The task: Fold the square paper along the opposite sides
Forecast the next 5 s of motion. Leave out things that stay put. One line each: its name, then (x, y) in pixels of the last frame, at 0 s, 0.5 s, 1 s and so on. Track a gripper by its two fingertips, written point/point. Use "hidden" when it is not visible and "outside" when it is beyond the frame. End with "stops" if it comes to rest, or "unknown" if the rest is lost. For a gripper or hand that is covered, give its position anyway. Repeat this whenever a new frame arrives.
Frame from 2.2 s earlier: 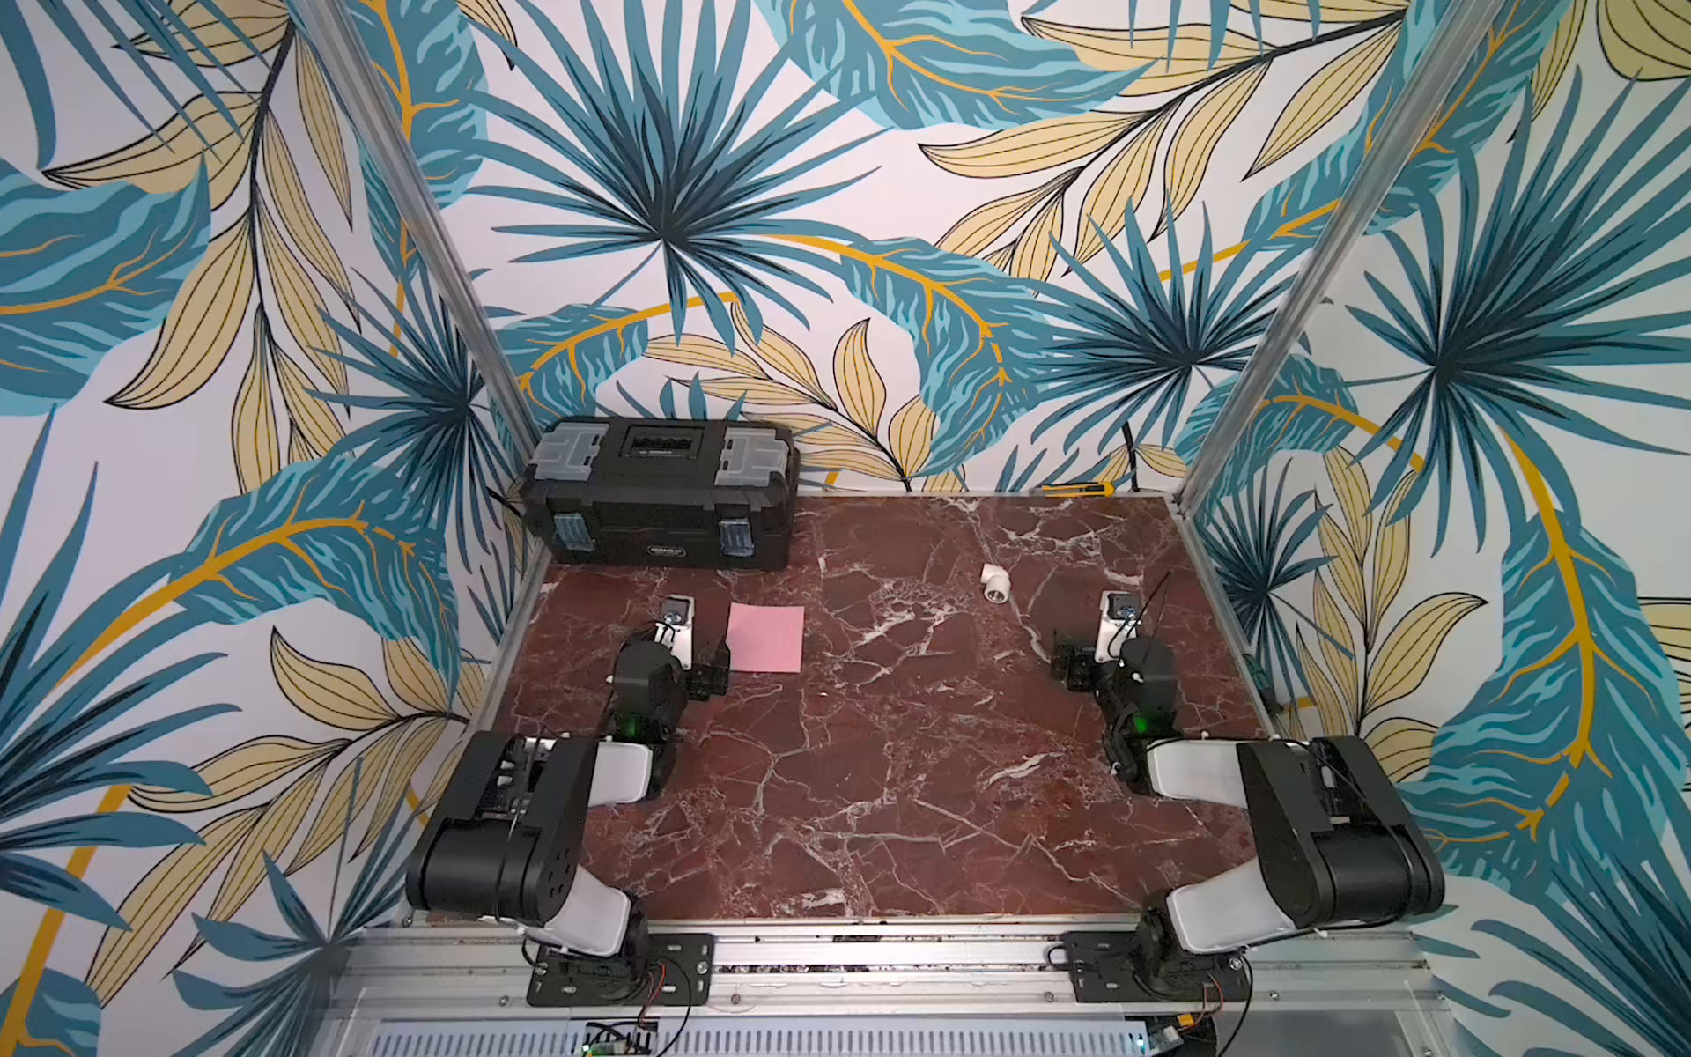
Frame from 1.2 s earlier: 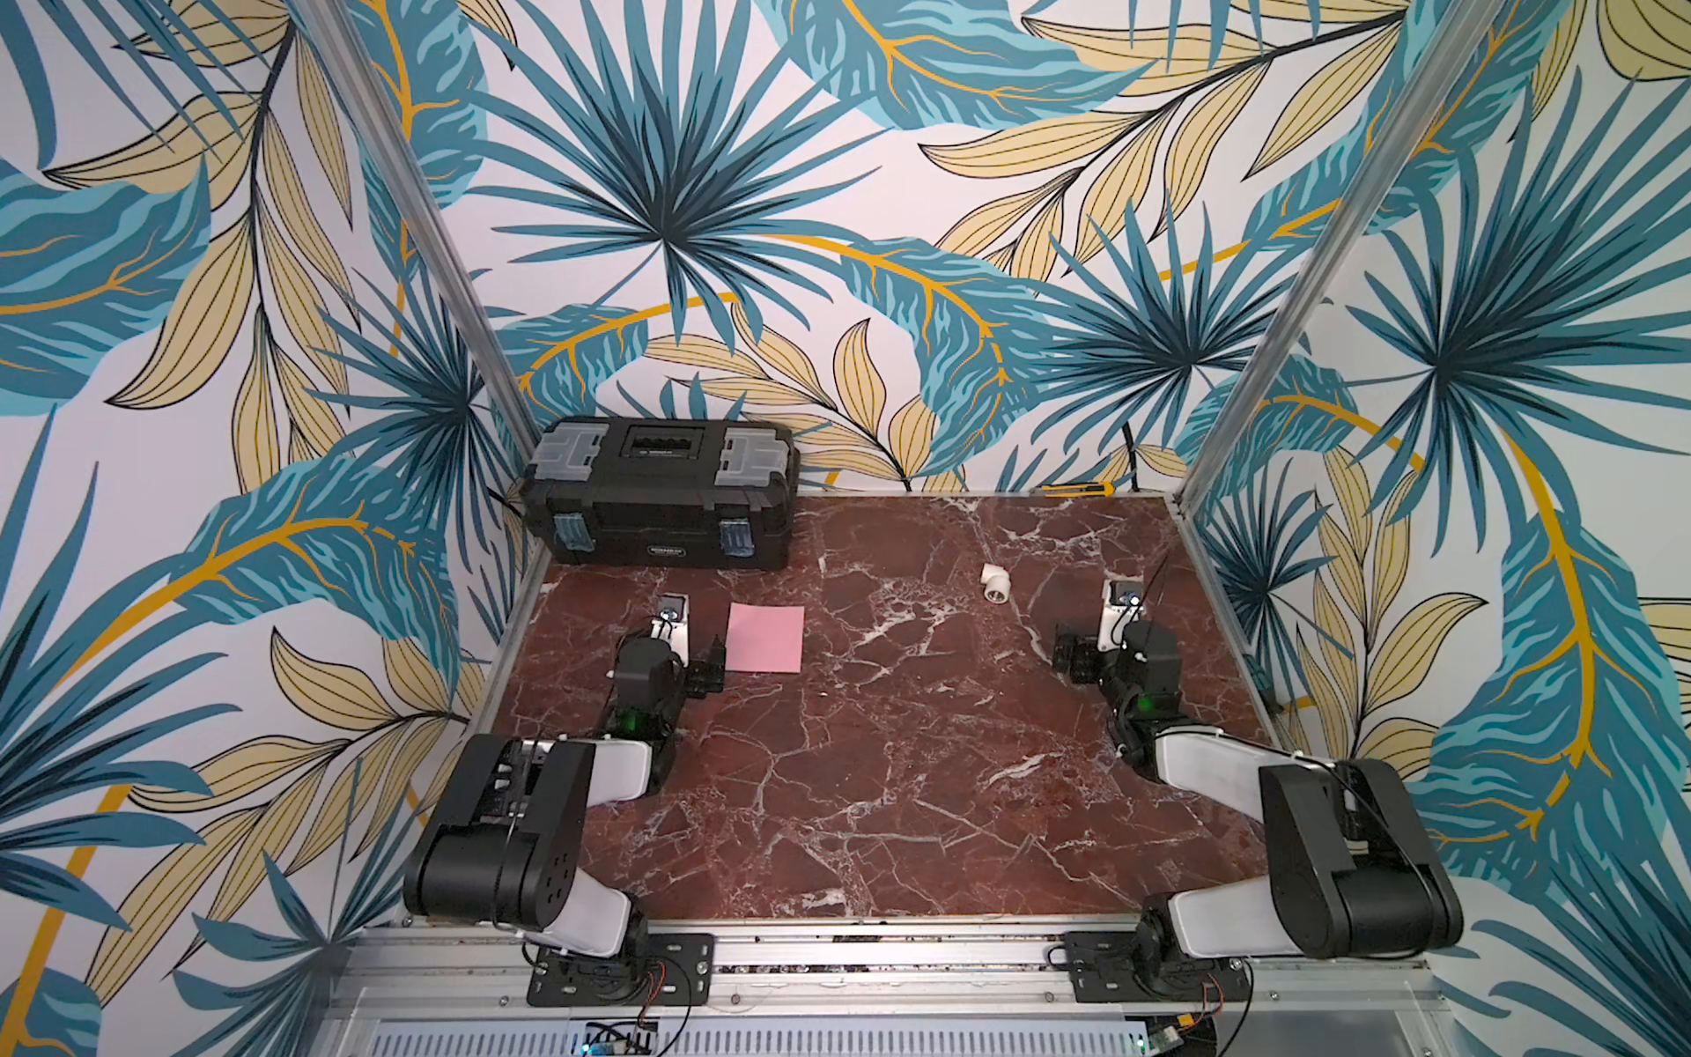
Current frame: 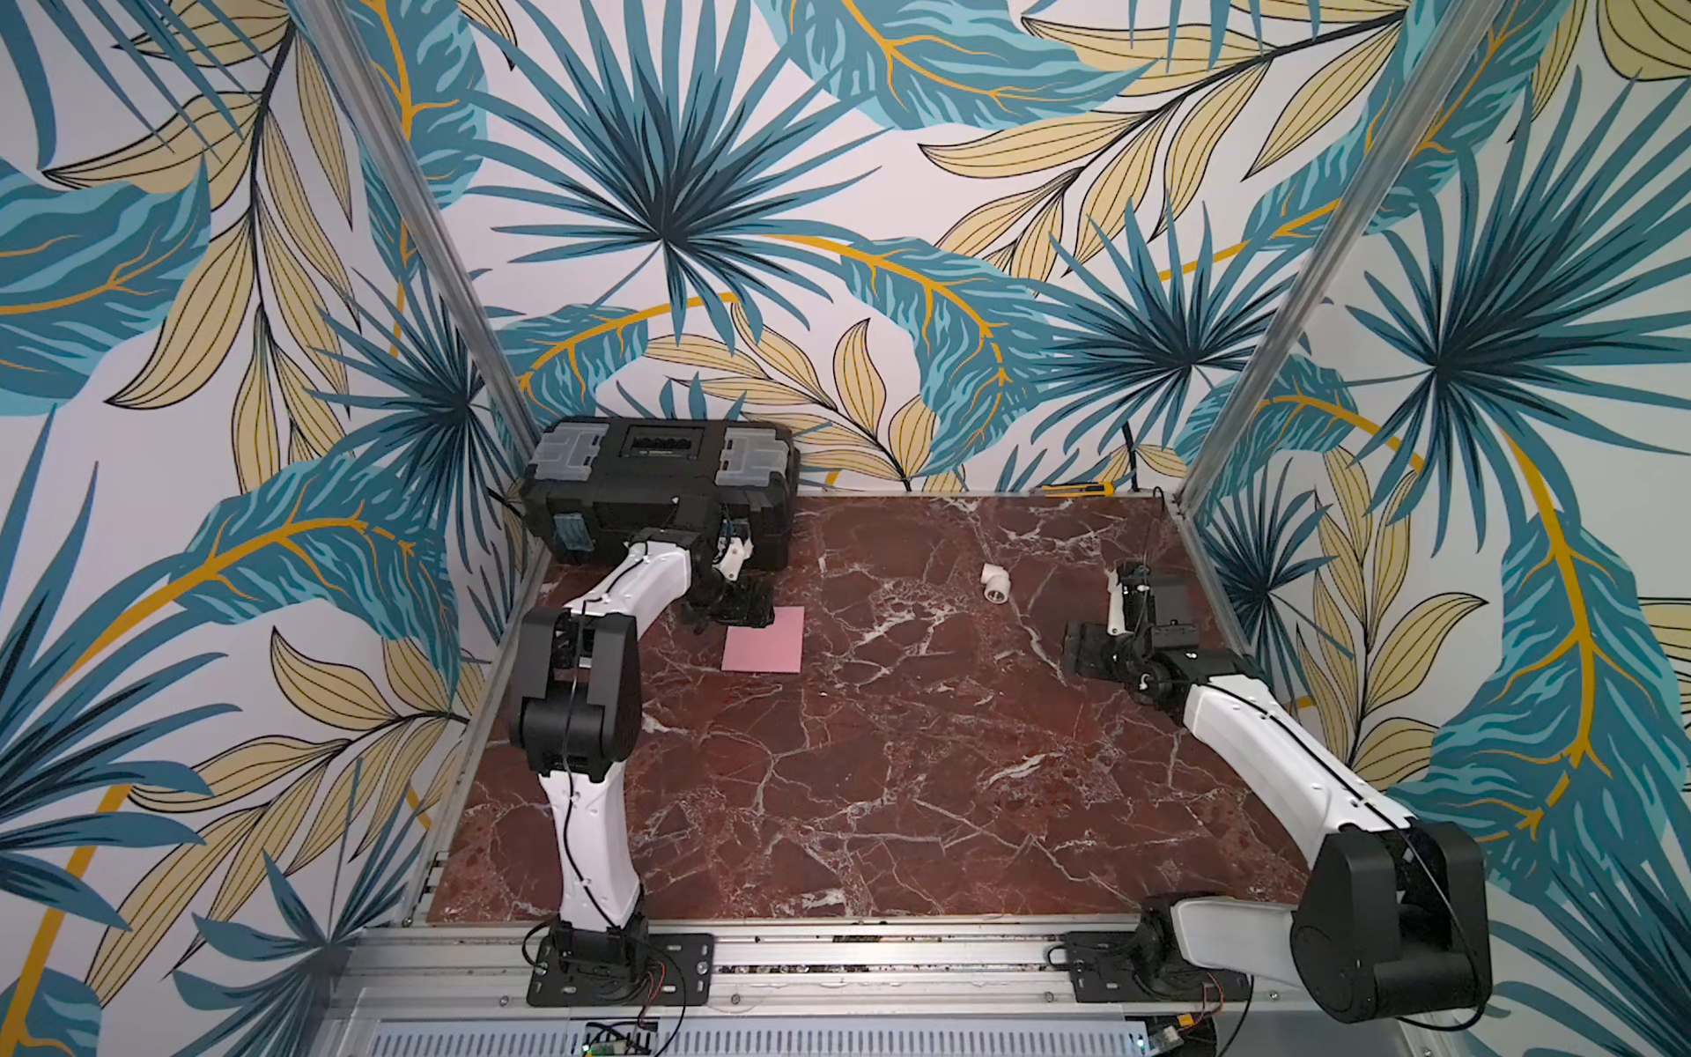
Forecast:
pink square paper: (764, 637) (764, 637) (764, 637) (765, 638) (772, 641) (787, 624) (855, 594) (863, 605) (963, 747) (1057, 875) (1057, 875)
robot's left gripper: (721, 618)/(771, 619) (722, 623)/(765, 626) (727, 622)/(761, 625) (736, 618)/(760, 622) (748, 620)/(748, 620) (781, 593)/(781, 593) (847, 573)/(847, 573) (863, 549)/(863, 550) (876, 555)/(876, 556) (855, 589)/(864, 593) (828, 595)/(882, 621)
robot's right gripper: (1064, 640)/(1124, 649) (1057, 647)/(1106, 653) (1048, 651)/(1092, 654) (1048, 650)/(1087, 653) (1050, 647)/(1087, 650) (1033, 635)/(1069, 633) (955, 637)/(972, 611) (964, 625)/(971, 580) (956, 626)/(957, 582) (993, 662)/(1019, 662) (1042, 814)/(1072, 822)

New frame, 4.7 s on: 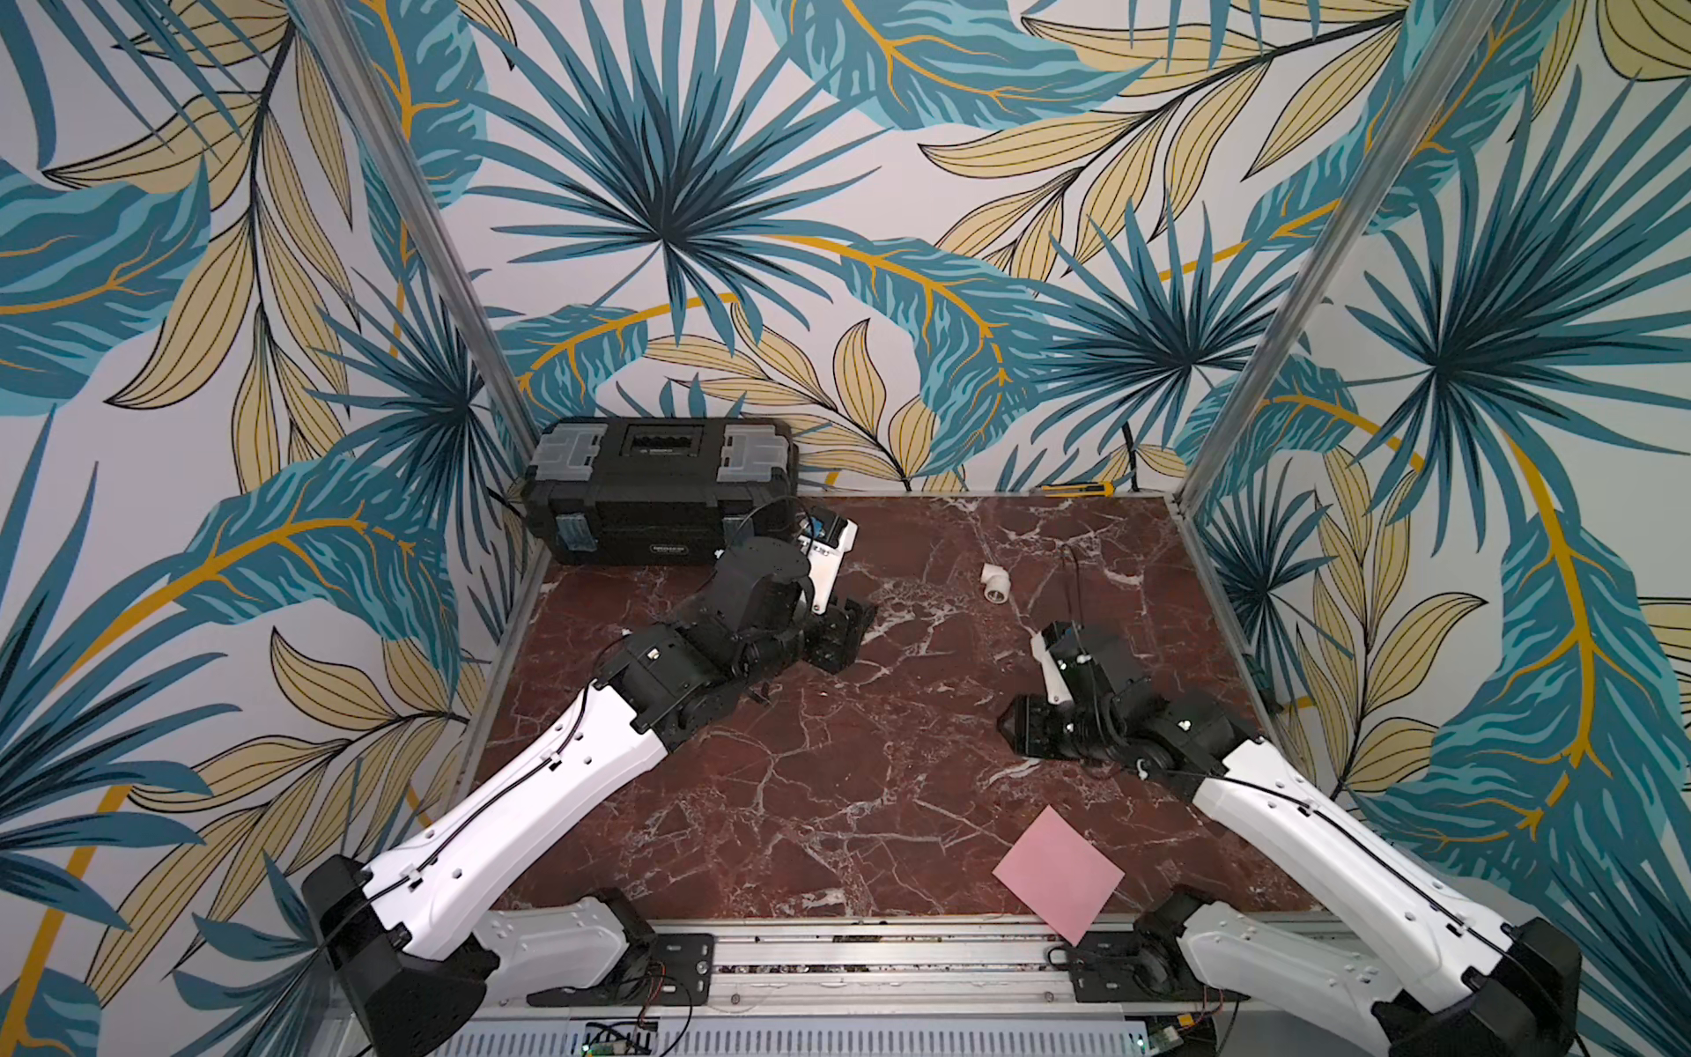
pink square paper: (1057, 875) (1057, 875) (1027, 839) (937, 743) (919, 721) stops
robot's left gripper: (836, 594)/(875, 611) (828, 610)/(882, 636) (827, 619)/(881, 645) (801, 616)/(860, 642) (808, 641)/(866, 669) (859, 685)/(909, 709) (859, 675)/(907, 691) (876, 680)/(915, 693) (884, 683)/(917, 693) (890, 689)/(910, 694) (892, 694)/(893, 694)
robot's right gripper: (999, 724)/(1028, 727) (1054, 835)/(1074, 842) (1027, 826)/(1047, 831) (908, 712)/(925, 711) (934, 670)/(957, 667) (974, 743)/(986, 742) (952, 726)/(952, 726) (944, 719)/(944, 719) stops

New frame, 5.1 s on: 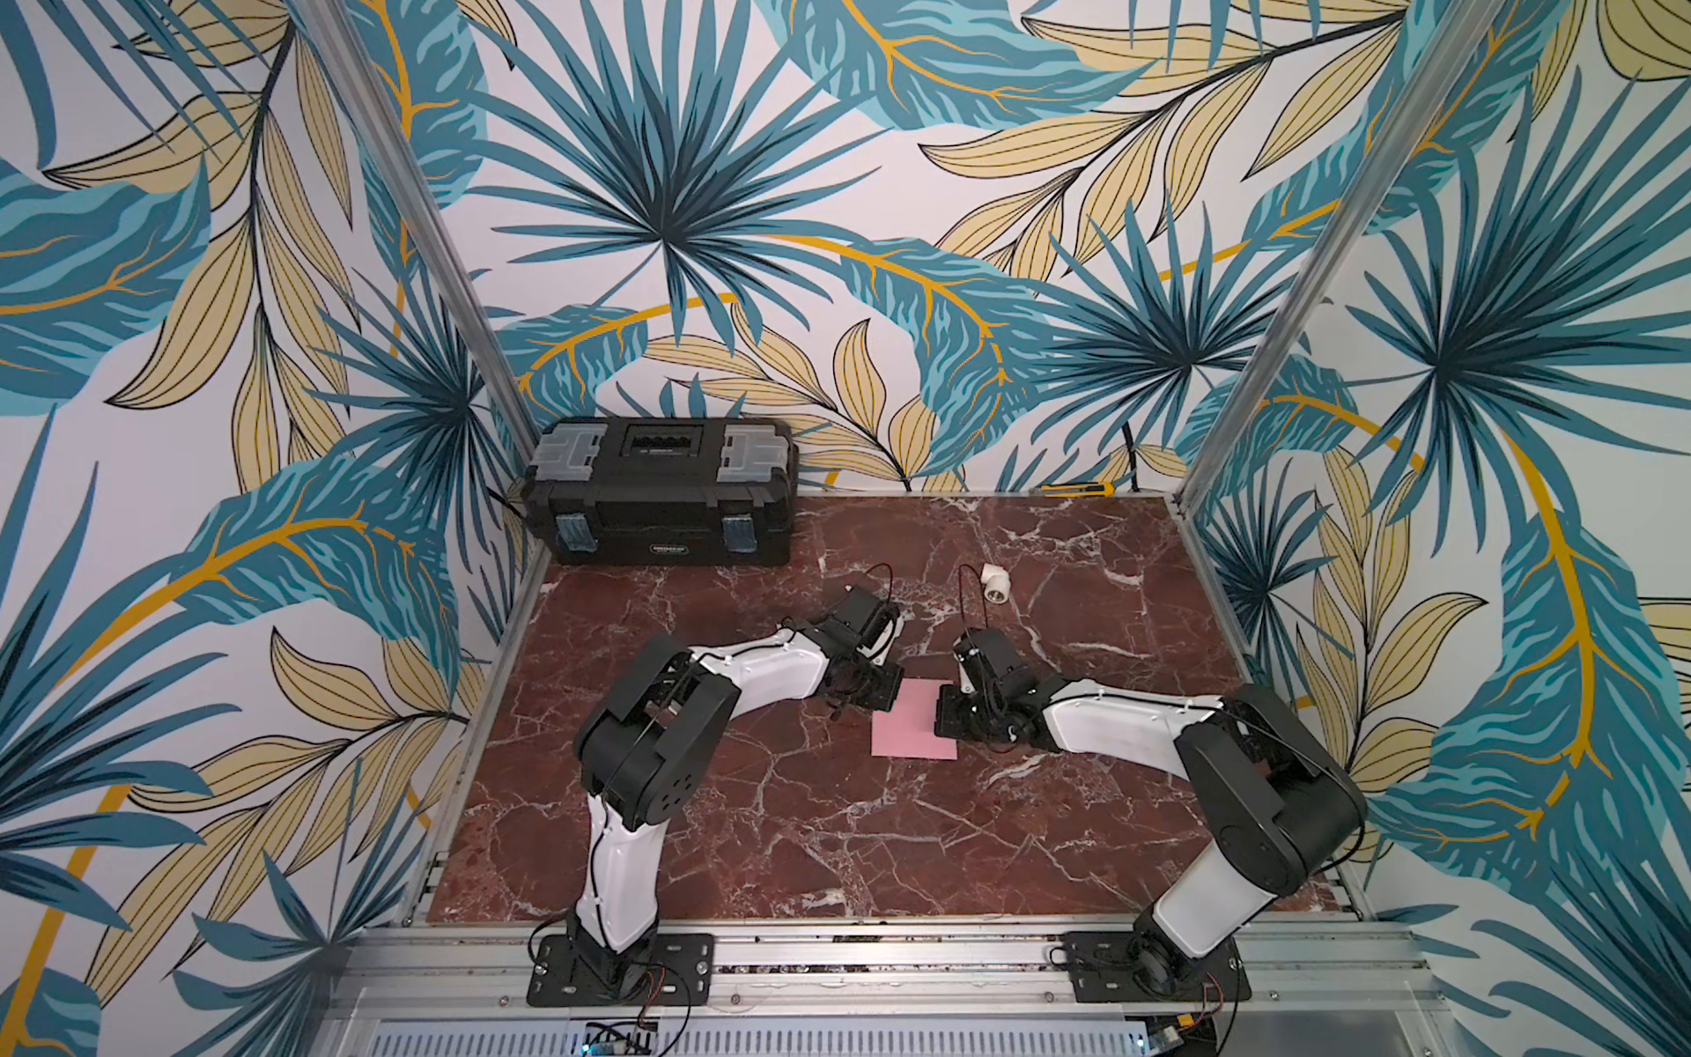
pink square paper: (914, 716) (904, 654) (931, 616) (951, 595) (955, 593) (960, 578) (966, 561) (955, 556) (946, 553) stops
robot's left gripper: (889, 694)/(889, 694) (898, 639)/(899, 639) (903, 575)/(903, 576) (908, 579)/(908, 579) (908, 568)/(908, 568) (875, 522)/(925, 595) (889, 494)/(912, 573) (901, 517)/(908, 568) (899, 525)/(904, 548) (897, 525)/(899, 532) (897, 529)/(897, 529)
robot's right gripper: (940, 717)/(940, 717) (946, 656)/(987, 649) (981, 609)/(1010, 573) (983, 605)/(989, 572) (984, 597)/(987, 585) (990, 580)/(990, 580) (1005, 562)/(1005, 562) (980, 555)/(980, 555) (979, 557)/(979, 557) (978, 558)/(978, 558) (977, 579)/(979, 534)

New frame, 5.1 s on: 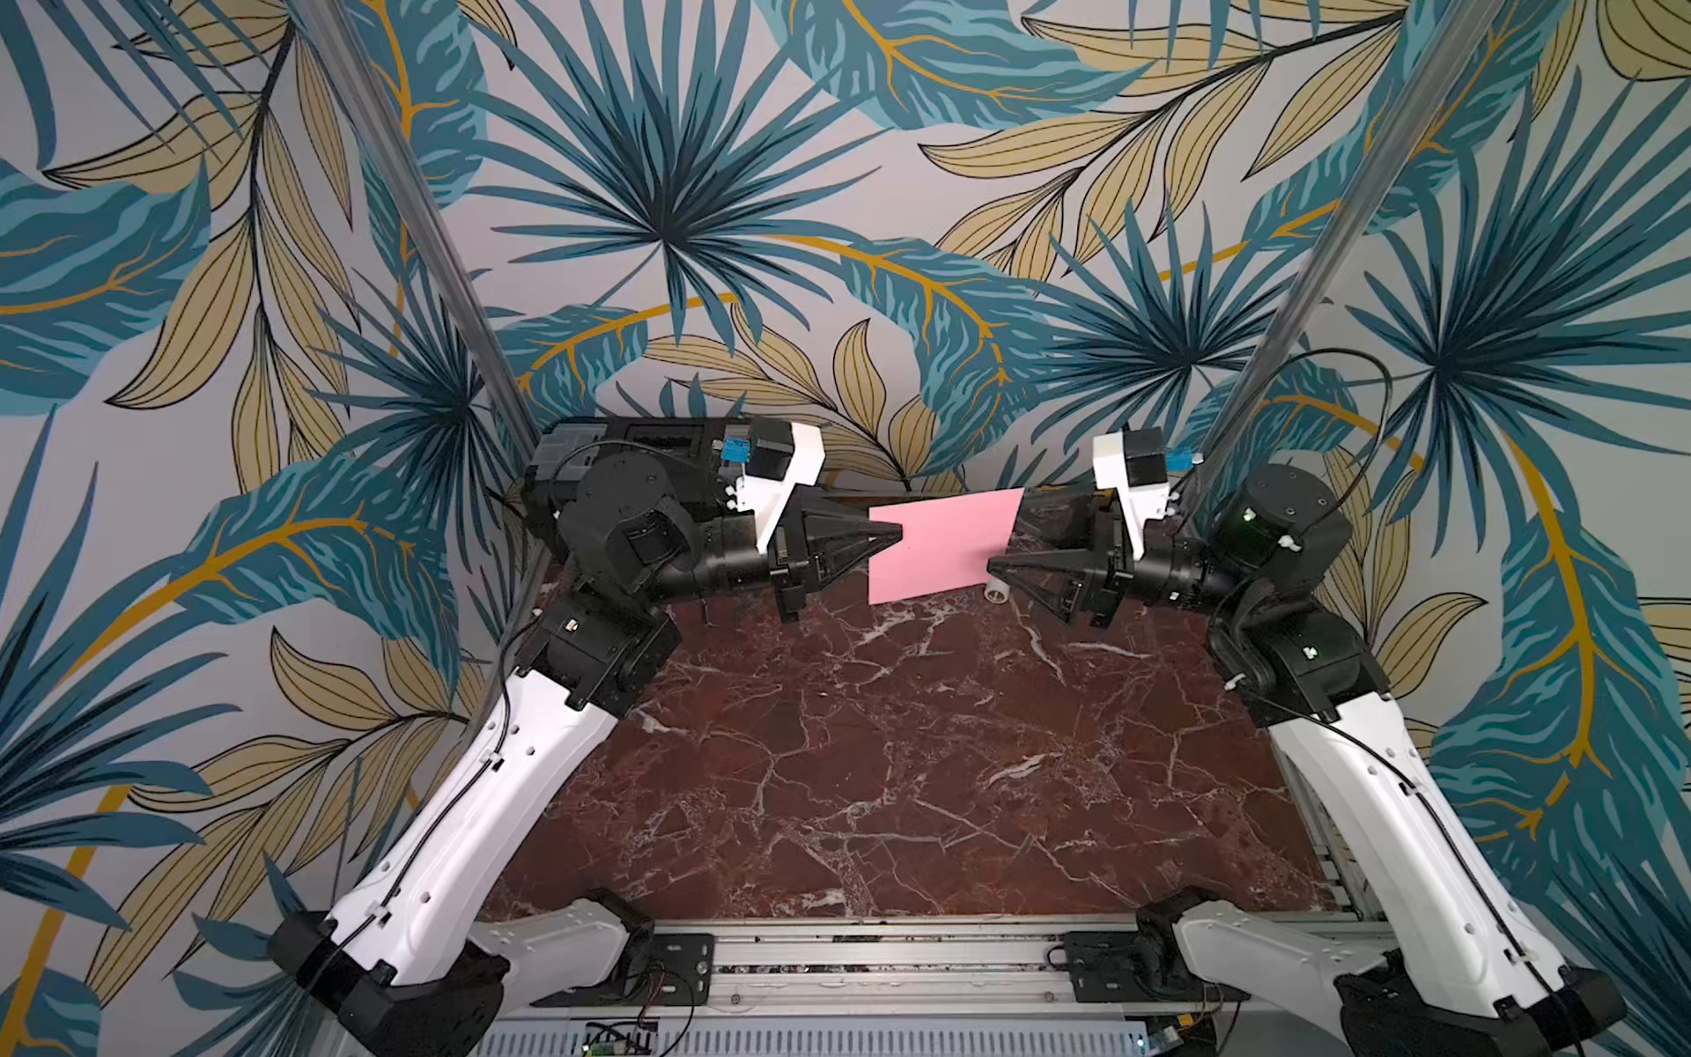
robot's right gripper: (991, 557)/(999, 510) (1002, 529)/(1013, 486) (994, 583)/(996, 527) (950, 609)/(947, 555) (939, 598)/(937, 541) (920, 594)/(918, 548) (906, 589)/(904, 555) stops

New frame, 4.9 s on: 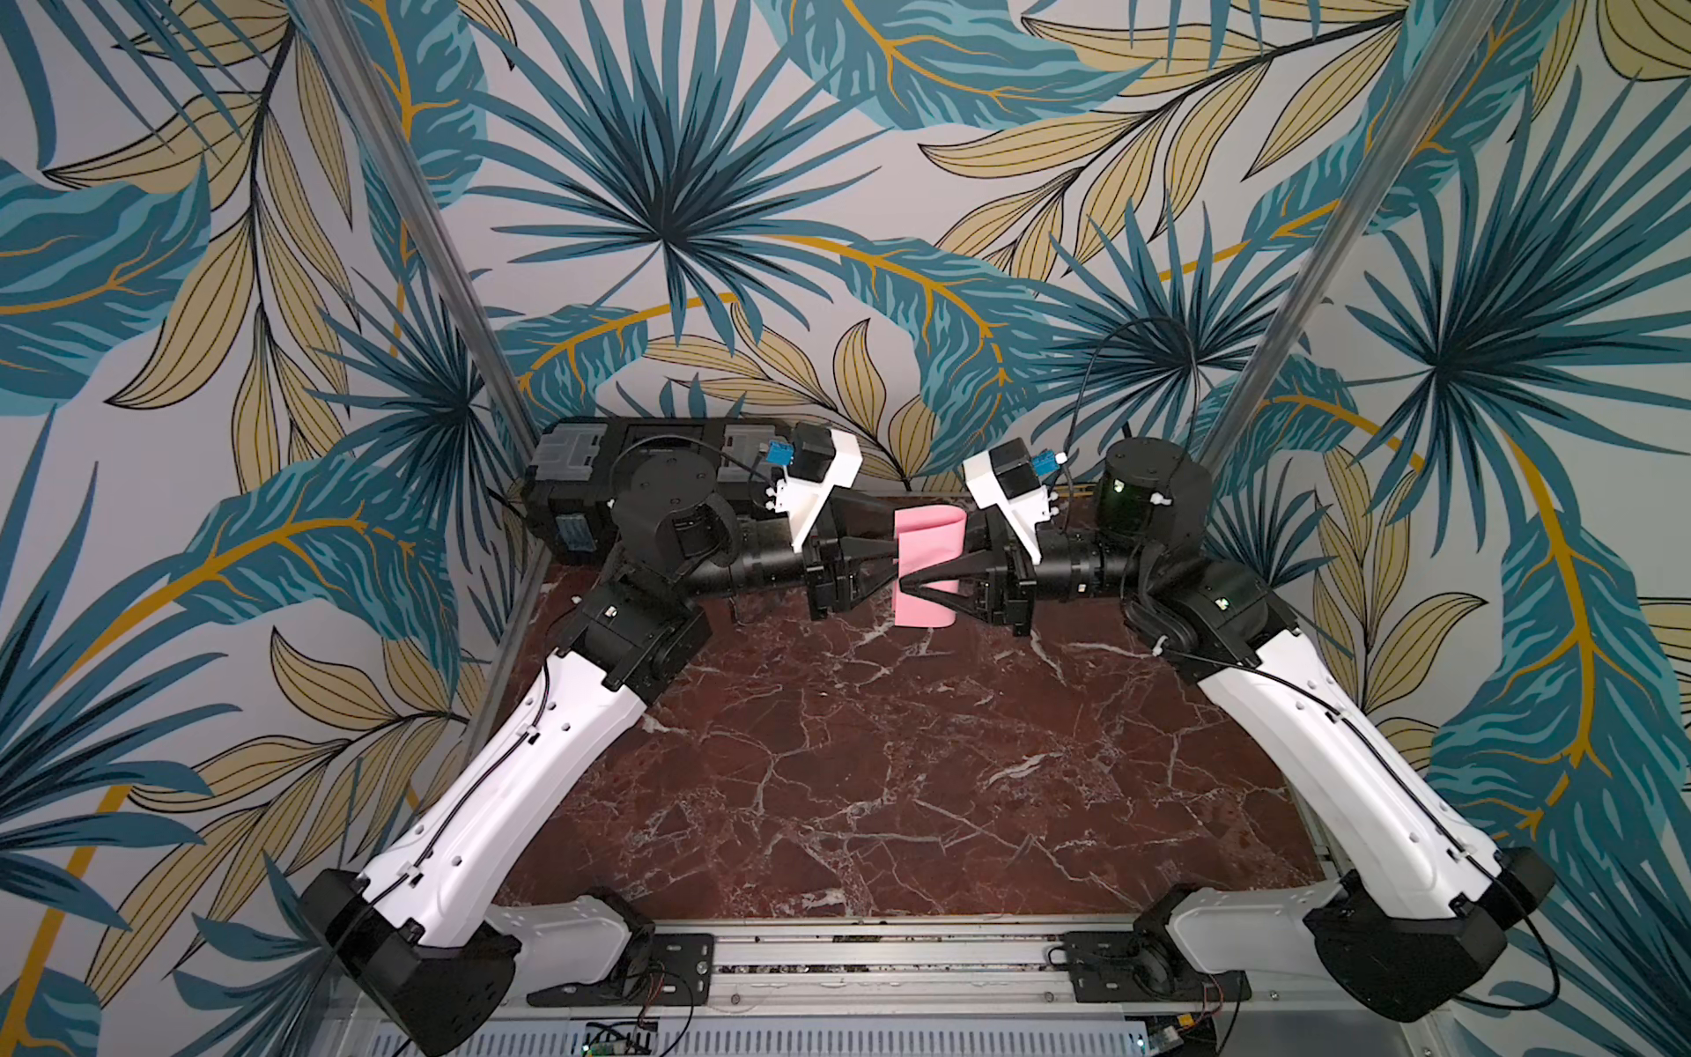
robot's left gripper: (911, 517)/(924, 551) (826, 488)/(860, 537) (883, 534)/(903, 604) (908, 554)/(916, 627) (912, 568)/(917, 607) (909, 565)/(917, 597) (909, 568)/(914, 591) (907, 570)/(912, 587) stops

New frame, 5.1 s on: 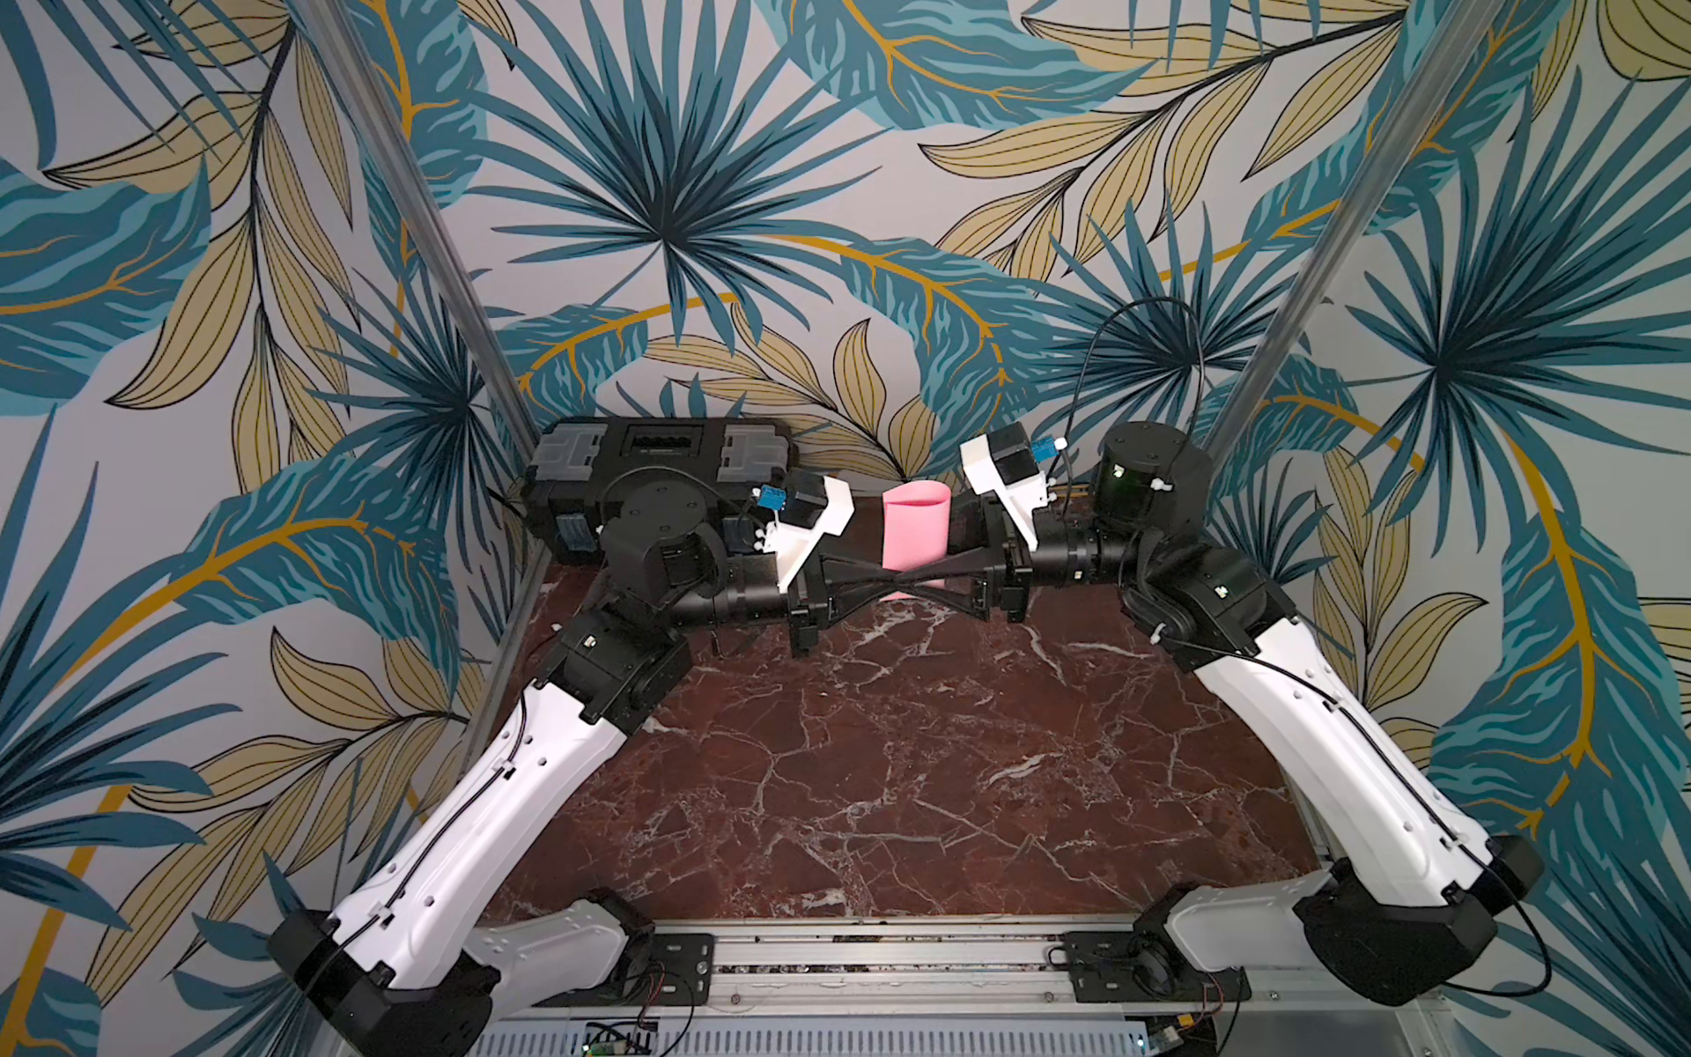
robot's right gripper: (897, 578)/(896, 537) (917, 584)/(915, 551) (917, 593)/(915, 564) (916, 586)/(915, 569) (915, 577)/(915, 577) (915, 593)/(915, 558) (909, 580)/(909, 567) stops

